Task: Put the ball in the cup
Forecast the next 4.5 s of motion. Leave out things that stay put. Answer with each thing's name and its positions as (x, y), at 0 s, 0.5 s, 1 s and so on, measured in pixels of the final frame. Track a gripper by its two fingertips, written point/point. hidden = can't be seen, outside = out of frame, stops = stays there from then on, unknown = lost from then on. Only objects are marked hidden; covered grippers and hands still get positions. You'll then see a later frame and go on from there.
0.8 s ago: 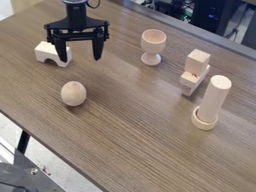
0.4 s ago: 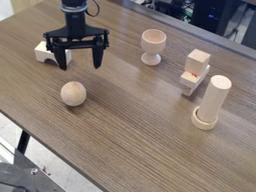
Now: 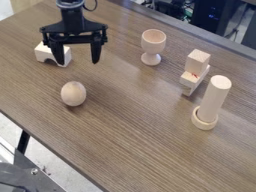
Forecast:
wooden ball: (74, 94) (74, 94) (73, 94) (73, 95) (78, 83) (96, 44) (122, 25) (140, 19) (150, 28) (158, 34)
black robot gripper: (62, 65)/(95, 63) (57, 77)/(91, 77) (53, 92)/(87, 92) (57, 97)/(88, 97) (63, 87)/(94, 86) (81, 50)/(113, 50) (108, 29)/(138, 30) (126, 23)/(154, 24) (135, 30)/(163, 31) (142, 36)/(170, 37)

